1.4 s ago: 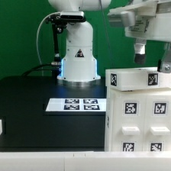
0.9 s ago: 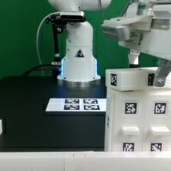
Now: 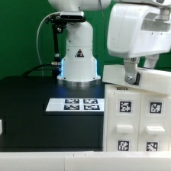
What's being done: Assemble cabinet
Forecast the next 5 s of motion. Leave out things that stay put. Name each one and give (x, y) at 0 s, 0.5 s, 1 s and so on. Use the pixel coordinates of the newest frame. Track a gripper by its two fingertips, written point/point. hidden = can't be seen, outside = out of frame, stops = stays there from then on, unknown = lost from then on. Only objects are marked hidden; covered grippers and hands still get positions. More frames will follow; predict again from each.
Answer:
white rectangular cabinet top: (141, 79) (142, 80) (144, 81) (143, 81) (144, 80) stops
white cabinet body with doors: (138, 123) (139, 123) (140, 124) (142, 124) stops
gripper: (134, 81)/(145, 78) (131, 81)/(150, 79) (127, 84)/(158, 84) (131, 84)/(161, 86) (139, 83)/(159, 88) (138, 84)/(159, 90) (128, 68)/(164, 71) (125, 69)/outside (131, 70)/(168, 63) (142, 70)/(156, 62) (157, 79)/(145, 72)

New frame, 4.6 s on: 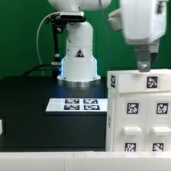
white cabinet body with doors: (142, 124) (142, 124) (141, 123) (139, 123) (138, 123) (140, 123) (142, 123) stops
gripper: (144, 70)/(153, 62) (158, 82)/(146, 75) (148, 83)/(145, 77) (137, 83)/(151, 79) (129, 83)/(156, 80) (129, 81)/(161, 80) (130, 81)/(158, 82) (137, 81)/(150, 84) (139, 81)/(149, 85) (138, 81)/(153, 85) (140, 81)/(154, 85)

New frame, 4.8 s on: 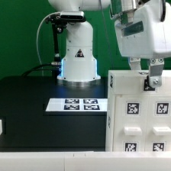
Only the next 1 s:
gripper: (139, 80)/(154, 85) (142, 81)/(152, 84) (145, 80)/(149, 85)

